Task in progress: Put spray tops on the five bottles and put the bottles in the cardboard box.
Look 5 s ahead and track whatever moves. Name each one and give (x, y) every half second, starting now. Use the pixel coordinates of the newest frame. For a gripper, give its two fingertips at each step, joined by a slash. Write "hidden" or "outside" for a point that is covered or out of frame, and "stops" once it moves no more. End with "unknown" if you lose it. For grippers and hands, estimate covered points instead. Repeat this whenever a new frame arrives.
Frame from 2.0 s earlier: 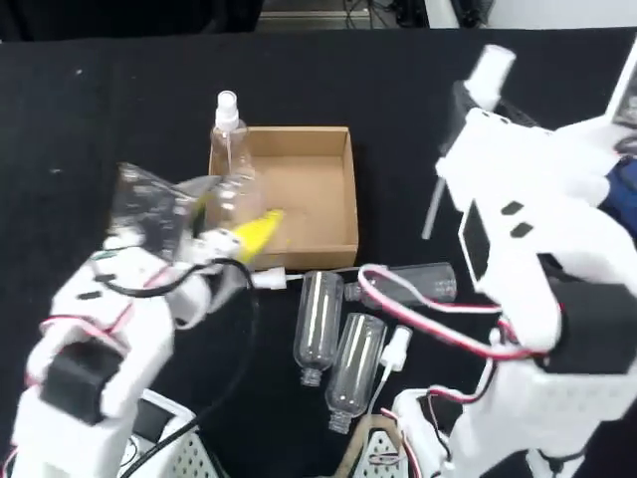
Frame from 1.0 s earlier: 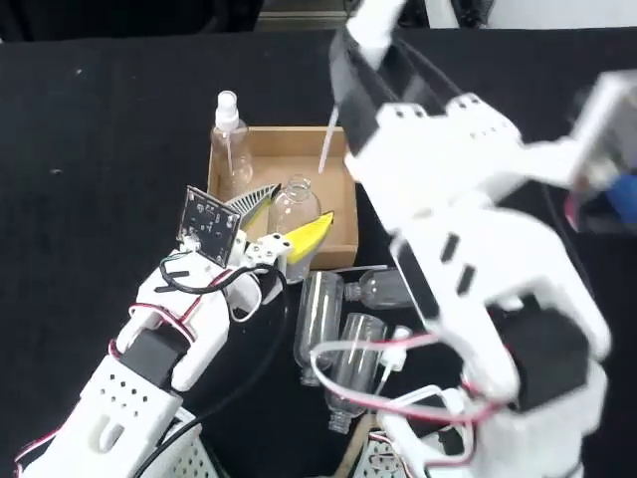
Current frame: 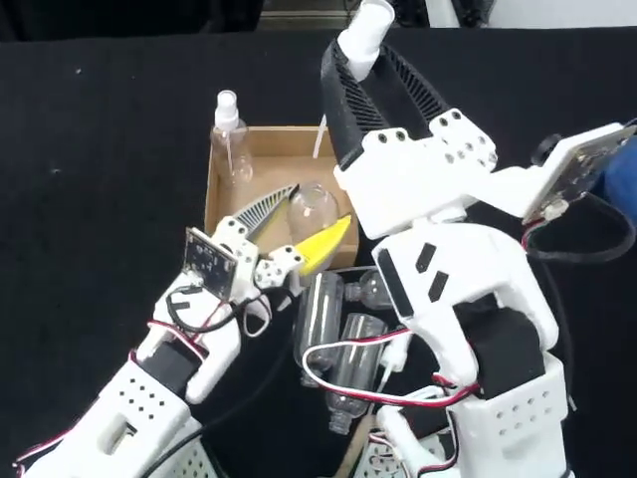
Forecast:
clear plastic bottle: (313, 225) (312, 225) (312, 227) (311, 230) (310, 233) (297, 228) (267, 209) (236, 191) (228, 174) (233, 181) (225, 181)
white spray top: (356, 68) (322, 100) (336, 115) (328, 146) (319, 178) (299, 188) (264, 166) (229, 144) (221, 126) (230, 138) (219, 137)
left gripper: (299, 184)/(351, 215) (299, 184)/(350, 217) (300, 186)/(350, 220) (300, 189)/(348, 224) (300, 191)/(346, 227) (285, 184)/(332, 217) (248, 164)/(302, 188) (212, 144)/(272, 158) (204, 127)/(262, 138) (212, 142)/(265, 152) (202, 142)/(254, 151)
right gripper: (331, 42)/(379, 43) (303, 73)/(344, 72) (317, 88)/(363, 84) (317, 125)/(358, 114) (316, 162)/(352, 144) (335, 187)/(365, 168) (385, 192)/(406, 184) (434, 198)/(448, 199) (420, 203)/(438, 202) (417, 204)/(435, 202) (414, 204)/(432, 202)

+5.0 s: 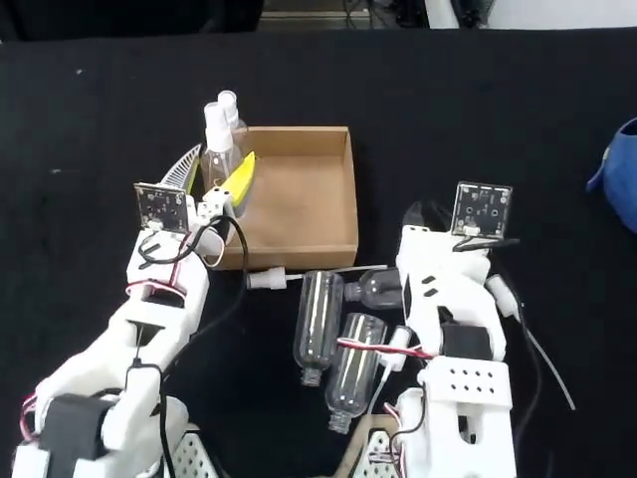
clear plastic bottle: (225, 181) (226, 184) (227, 186) (227, 184) (228, 183) (227, 185) (227, 189) (226, 197) stops
white spray top: (219, 137) (220, 144) (221, 148) (221, 145) (223, 143) (221, 146) (219, 152) (217, 164) stops
left gripper: (202, 142)/(254, 151) (204, 144)/(255, 152) (206, 145)/(256, 152) (206, 146)/(254, 152) (208, 147)/(256, 153) (206, 148)/(254, 154) (204, 149)/(256, 156) (200, 147)/(261, 158) (195, 146)/(260, 155) (189, 154)/(255, 164) (187, 183)/(229, 189)

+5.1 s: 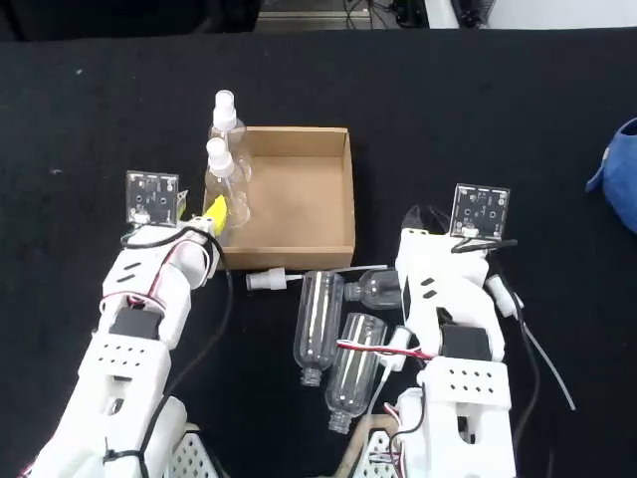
left gripper: (187, 190)/(223, 195) (197, 203)/(236, 207) (204, 204)/(242, 209) (209, 203)/(246, 208) (205, 205)/(240, 209) (158, 218)/(190, 218) (122, 229)/(150, 226) (124, 231)/(151, 227) (127, 233)/(151, 227) (130, 237)/(153, 231) (131, 239)/(154, 233)
right gripper: (413, 206)/(430, 205) (413, 206)/(430, 205) (413, 206)/(430, 205) (413, 206)/(430, 205) (410, 205)/(427, 204) (392, 200)/(411, 197) (383, 201)/(403, 197) (404, 231)/(429, 218) (426, 261)/(455, 240) (404, 293)/(429, 255) (389, 313)/(410, 267)

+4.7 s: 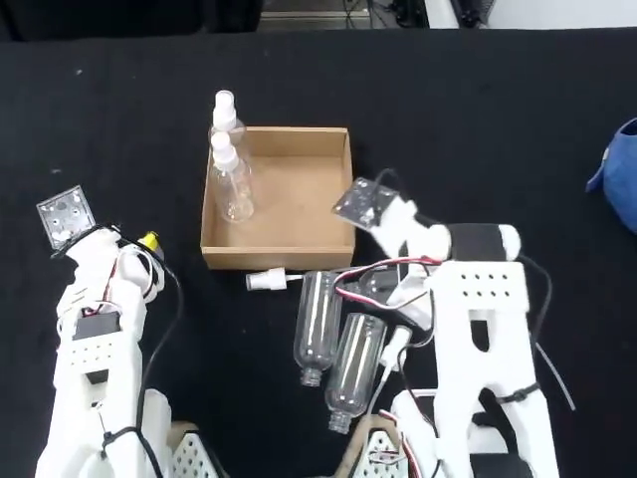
clear plastic bottle: (402, 286) (398, 296) (393, 306) (393, 293) (413, 271) (333, 291) (257, 311) (180, 332) (164, 336) (164, 336) (161, 340)
left gripper: (131, 239)/(154, 233) (131, 239)/(154, 233) (131, 239)/(154, 233) (131, 239)/(154, 233) (131, 239)/(154, 233) (66, 254)/(91, 250) (38, 277)/(63, 273) (10, 299)/(35, 295) (81, 322)/(133, 313) (130, 336)/(197, 313) (132, 337)/(196, 316)
right gripper: (391, 307)/(414, 261) (387, 317)/(407, 271) (383, 327)/(400, 282) (383, 312)/(402, 272) (400, 289)/(423, 251) (314, 309)/(338, 269) (237, 328)/(264, 289) (161, 347)/(189, 309) (247, 299)/(283, 261) (418, 263)/(459, 252) (453, 261)/(495, 255)

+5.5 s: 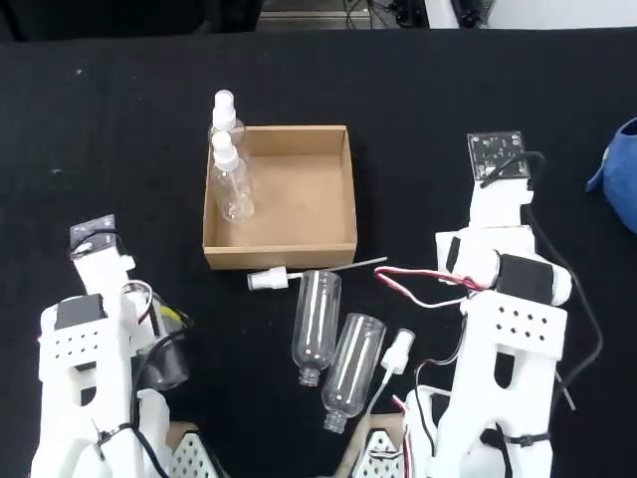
clear plastic bottle: (156, 345) (77, 305) (44, 337) (32, 358) (30, 358) (27, 358) (39, 361) (51, 362) (54, 362) (54, 361) (69, 344)
left gripper: (129, 339)/(186, 321) (54, 307)/(106, 301) (22, 339)/(74, 352) (13, 341)/(65, 362) (17, 341)/(72, 364) (14, 339)/(68, 362) (22, 337)/(75, 358) (33, 343)/(88, 367) (37, 345)/(87, 368) (40, 341)/(93, 363) (56, 321)/(113, 339)
right gripper: (460, 261)/(502, 256) (459, 264)/(501, 259) (459, 264)/(501, 259) (459, 264)/(501, 259) (459, 264)/(501, 259) (459, 264)/(501, 259) (459, 264)/(501, 259) (459, 264)/(501, 259) (459, 264)/(501, 259) (459, 264)/(501, 259) (466, 272)/(507, 264)

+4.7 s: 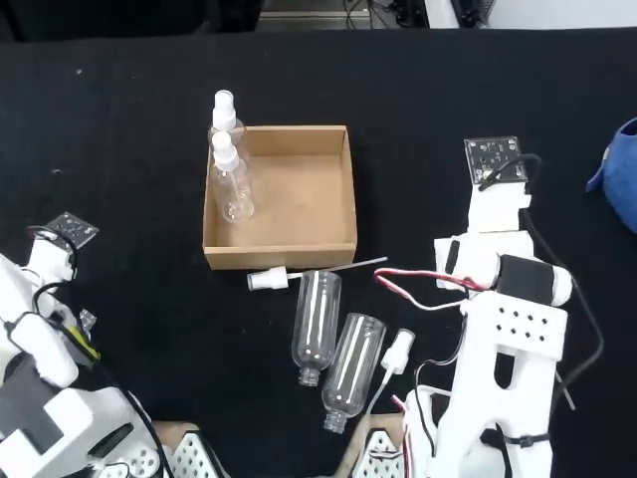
clear plastic bottle: (54, 361) (80, 334) (106, 307) (132, 280) (165, 238) (235, 211) (250, 217) (251, 225) stops
white spray top: (526, 333) (526, 333) (526, 333) (526, 333) hidden hidden (459, 149) (343, 98) (256, 98) (246, 99) (242, 108)
left gripper: (42, 339)/(99, 361) (65, 310)/(123, 325) (88, 281)/(148, 288) (111, 253)/(172, 251) (140, 196)/(207, 210) (215, 169)/(278, 198) (233, 174)/(293, 203) (232, 187)/(293, 213) stops
right gripper: (459, 264)/(501, 259) (471, 278)/(512, 268) (483, 292)/(523, 277) (496, 306)/(535, 286) (498, 309)/(525, 293) (554, 257)/(586, 254) (466, 140)/(521, 136) (314, 69)/(380, 52) (224, 77)/(277, 52) (214, 78)/(263, 52) (213, 90)/(257, 65)

